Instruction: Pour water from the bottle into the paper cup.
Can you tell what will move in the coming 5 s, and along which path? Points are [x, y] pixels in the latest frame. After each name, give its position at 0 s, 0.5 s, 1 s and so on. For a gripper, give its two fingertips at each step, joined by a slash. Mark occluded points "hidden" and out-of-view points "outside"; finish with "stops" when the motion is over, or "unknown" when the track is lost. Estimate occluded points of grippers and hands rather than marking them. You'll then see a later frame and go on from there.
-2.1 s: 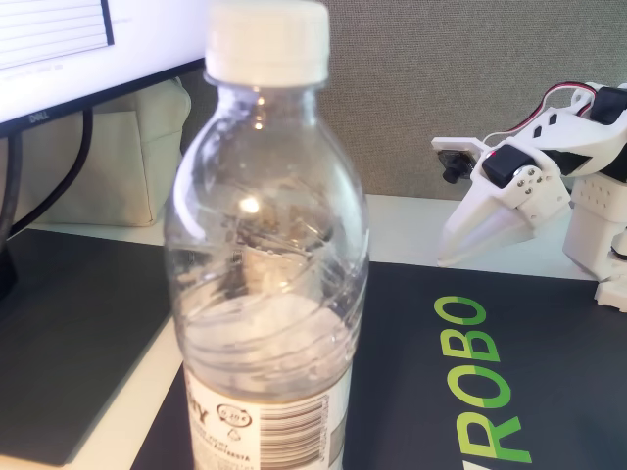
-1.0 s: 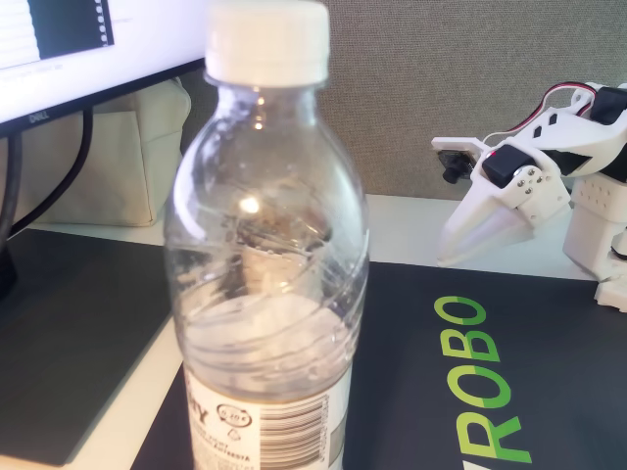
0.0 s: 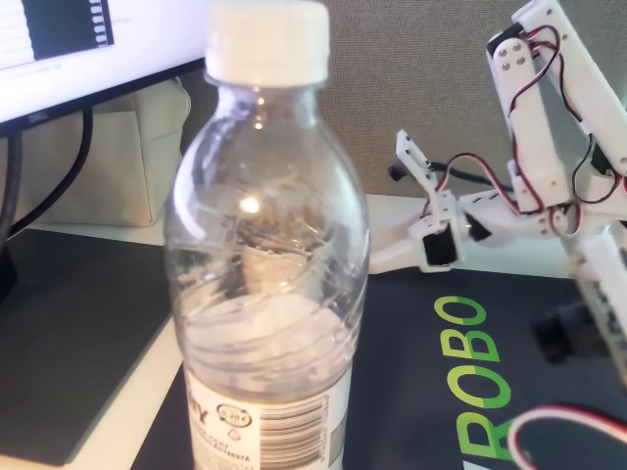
clear plastic water bottle: [266, 279] [263, 272] [248, 252] [185, 177] [121, 103] [81, 49] [87, 42] [108, 60] [130, 66] [153, 69] [158, 69]
white paper cup: [261, 260] [261, 260] [261, 260] [261, 260] [261, 260] [265, 248] [308, 226] [398, 217] [392, 215] [362, 215] [367, 214]
left white gripper: outside outside [135, 433]/[220, 348] outside outside outside [182, 60]/[181, 12] [184, 130]/[193, 43] [199, 145]/[209, 48] [217, 146]/[226, 47] [222, 144]/[230, 45]
right white gripper: [335, 272]/[333, 251] [367, 287]/[352, 259] [382, 298]/[360, 264] [333, 292]/[321, 254] [283, 287]/[282, 244] [259, 271]/[263, 226] [310, 254]/[298, 209] [418, 256]/[368, 213] [411, 252]/[364, 208] [376, 245]/[342, 202] [381, 241]/[347, 200]

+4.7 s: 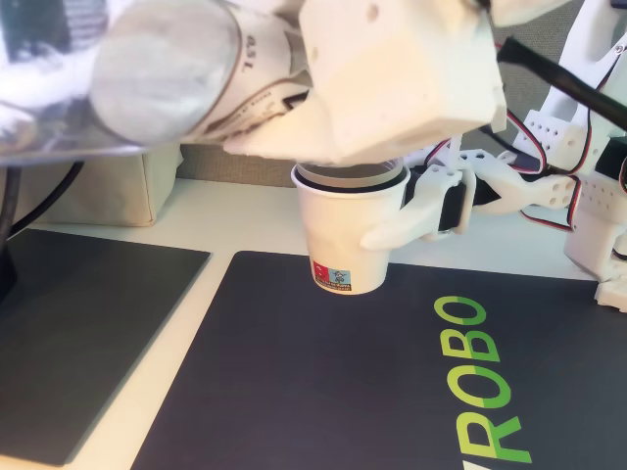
clear plastic water bottle: [162, 70] [156, 68] [152, 67] [152, 67] [152, 67] [152, 67] [152, 67] [152, 67] [149, 65] [147, 64] [147, 61]
white paper cup: [350, 215] [379, 213] [397, 215] [399, 225] [378, 225] [365, 222] [362, 219] [359, 216] [359, 214] [367, 215] [387, 219]
left white gripper: [224, 146]/[233, 47] [220, 143]/[228, 43] [218, 141]/[225, 41] [218, 141]/[225, 41] [218, 141]/[225, 41] [218, 141]/[225, 41] [218, 141]/[225, 41] [218, 141]/[225, 41] [215, 142]/[223, 41] stops
right white gripper: [362, 243]/[333, 200] [395, 240]/[356, 200] [416, 244]/[371, 203] [420, 255]/[372, 212] [395, 253]/[356, 210] [380, 249]/[346, 206] [376, 245]/[343, 203] [371, 242]/[341, 200] [371, 240]/[340, 199] [382, 241]/[347, 199] [405, 245]/[362, 204]

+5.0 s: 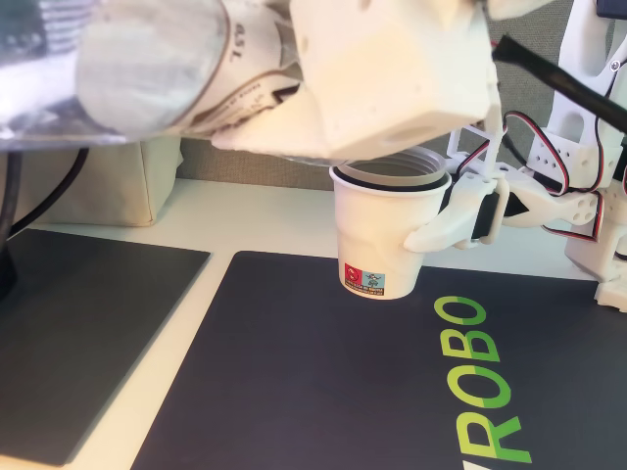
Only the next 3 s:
clear plastic water bottle: [147, 61] [153, 71] [159, 80] [165, 90] [169, 88] [174, 86] [176, 84]
white paper cup: [387, 219] [393, 222] [399, 225] [405, 228] [400, 227] [396, 225] [394, 224]
left white gripper: [212, 141]/[220, 39] [217, 149]/[223, 43] [221, 158]/[225, 47] [226, 166]/[227, 51] [232, 163]/[232, 47] [237, 159]/[237, 43] [240, 157]/[240, 41]
right white gripper: [405, 245]/[362, 204] [412, 249]/[367, 207] [420, 253]/[372, 210] [427, 257]/[377, 213] [423, 254]/[374, 212] [418, 252]/[371, 210] [415, 251]/[369, 210]

